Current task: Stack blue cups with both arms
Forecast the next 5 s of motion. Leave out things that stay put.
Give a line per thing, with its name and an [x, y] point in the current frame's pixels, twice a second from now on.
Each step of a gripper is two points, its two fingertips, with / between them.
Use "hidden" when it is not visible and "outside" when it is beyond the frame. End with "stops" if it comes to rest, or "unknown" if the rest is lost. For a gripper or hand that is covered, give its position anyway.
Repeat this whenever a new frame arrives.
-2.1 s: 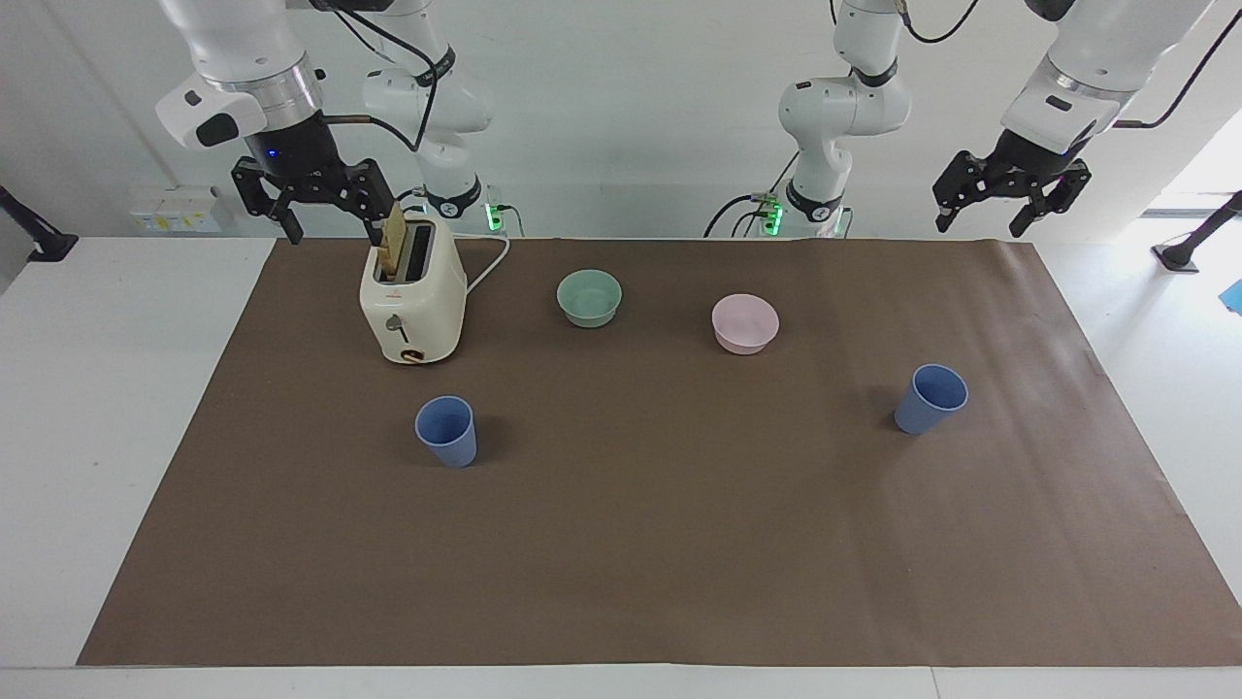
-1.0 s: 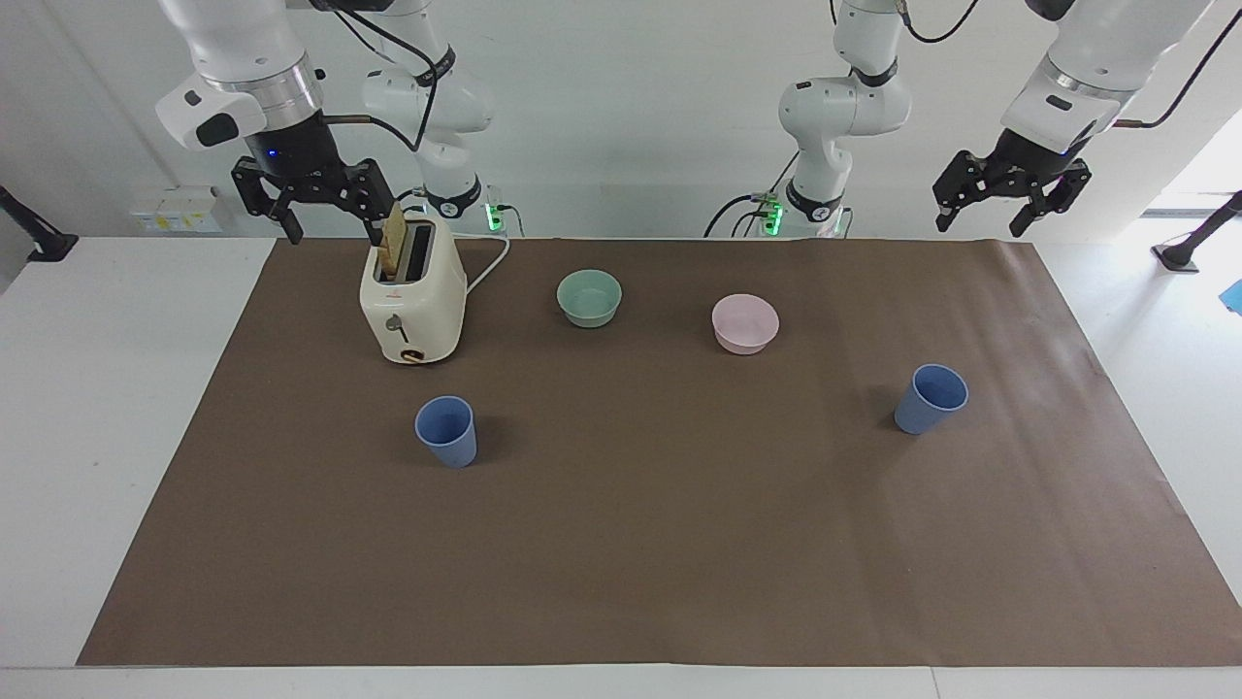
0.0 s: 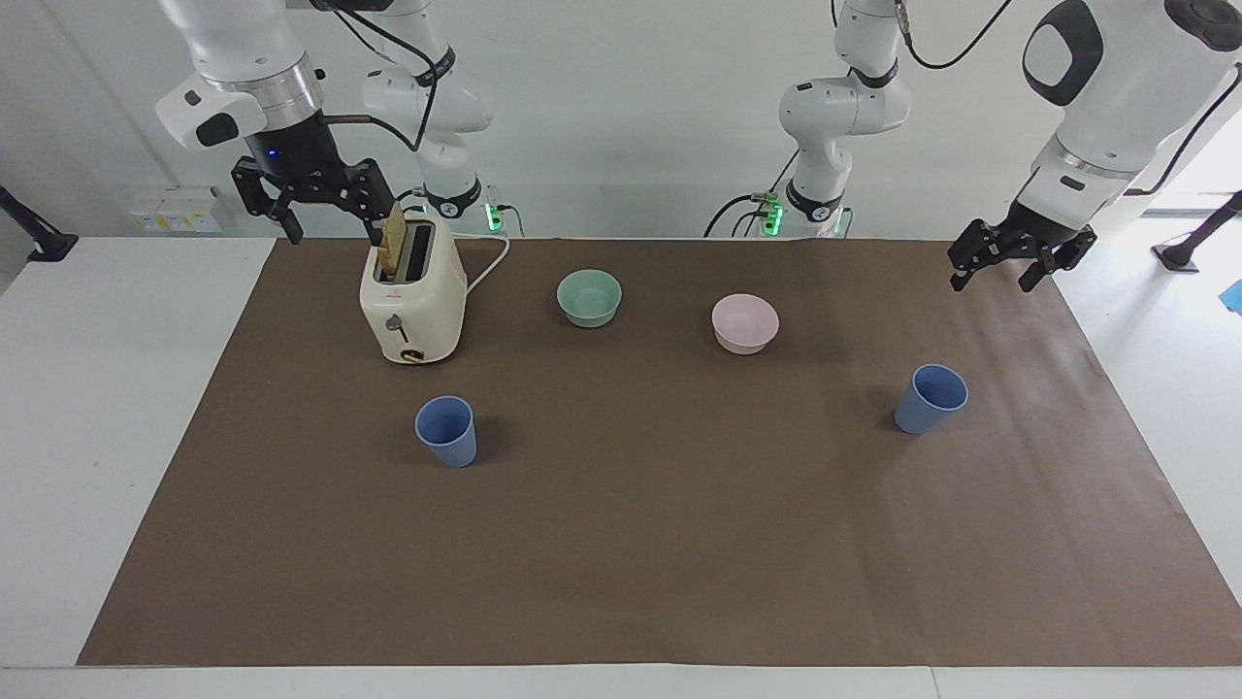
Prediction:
blue cup: [931, 398] [931, 398] [931, 398] [931, 398] [933, 400] [907, 407] [818, 400] [722, 389] [670, 404] [660, 414] [661, 414]
robot's left gripper: [960, 287]/[1024, 287] [986, 340]/[1045, 339] [955, 387]/[1009, 386] [942, 389]/[984, 388] [962, 394]/[966, 394] [941, 402]/[944, 402] [826, 390]/[829, 390] [739, 376]/[742, 376] [689, 398]/[691, 398] [678, 410]/[691, 408] [703, 406]/[757, 394]

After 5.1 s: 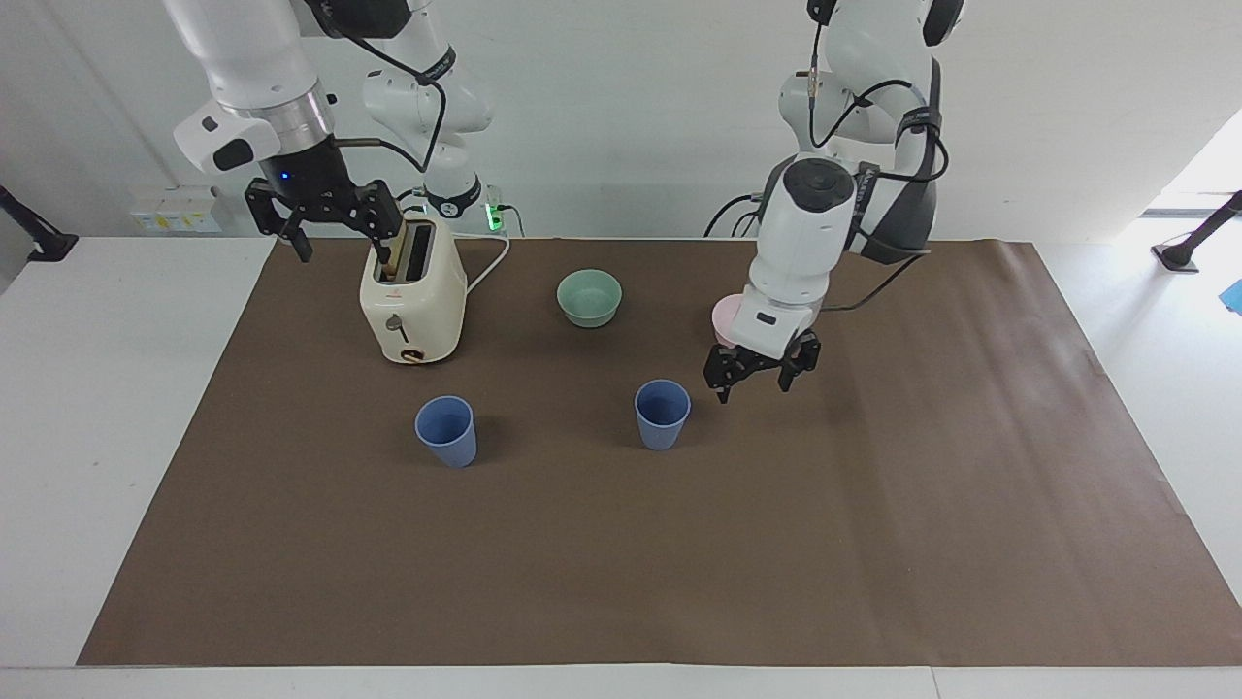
blue cup: [446, 431] [446, 431] [446, 431] [446, 431] [446, 432] [454, 422] [514, 387] [624, 350] [666, 352] [662, 369] [664, 383]
robot's left gripper: [727, 400]/[783, 389] [831, 360]/[893, 355] [903, 333]/[970, 336] [927, 286]/[997, 289] [941, 241]/[1013, 244] stops
robot's right gripper: [310, 259]/[383, 260] [344, 340]/[409, 339] [364, 400]/[423, 397] [382, 434]/[438, 431] [410, 438]/[430, 437] [425, 435]/[427, 435] [480, 391]/[482, 391] [594, 352]/[596, 352] [636, 356]/[638, 355] [634, 374]/[637, 374] [637, 390]/[640, 390]

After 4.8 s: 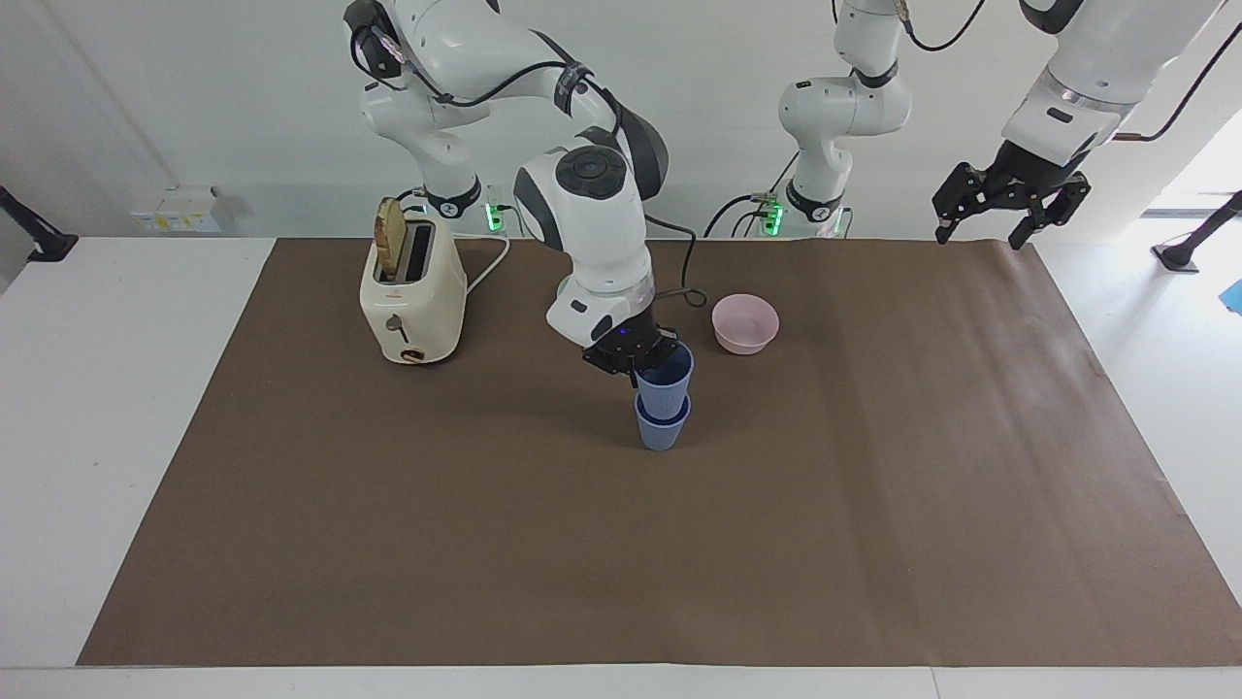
blue cup: [664, 381] [664, 386] [660, 389] [660, 391] [661, 395] [663, 403] stops
robot's right gripper: [635, 384]/[637, 384] [637, 392]/[639, 392] [632, 395]/[634, 395] [633, 399]/[635, 398] [629, 400]/[639, 398] [621, 400]/[647, 397] [554, 394]/[615, 389] [420, 340]/[491, 336] [359, 278]/[433, 277] [323, 272]/[398, 274] [325, 271]/[399, 272]

